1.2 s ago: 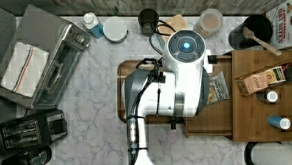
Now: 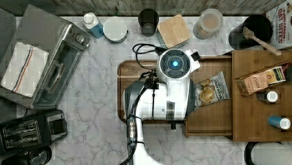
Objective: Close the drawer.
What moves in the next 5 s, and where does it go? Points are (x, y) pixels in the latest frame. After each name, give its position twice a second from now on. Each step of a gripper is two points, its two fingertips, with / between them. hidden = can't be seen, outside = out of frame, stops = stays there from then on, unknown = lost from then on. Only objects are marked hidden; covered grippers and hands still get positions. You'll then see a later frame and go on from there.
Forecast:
wooden drawer with black handle: (214, 96) (214, 96) (214, 96) (214, 96) (216, 96) (224, 96) (237, 96) (248, 96) (255, 96) stops
small bag of potato chips: (209, 92) (209, 92) (209, 92) (209, 92) (210, 91) (218, 91) (230, 92) hidden hidden hidden hidden
gripper: (170, 79)/(166, 78) (166, 78)/(162, 78) (166, 85)/(162, 85) (165, 89)/(162, 89) (170, 89)/(166, 90) (179, 88)/(176, 89) (192, 88)/(188, 89) (217, 87)/(214, 87) stops

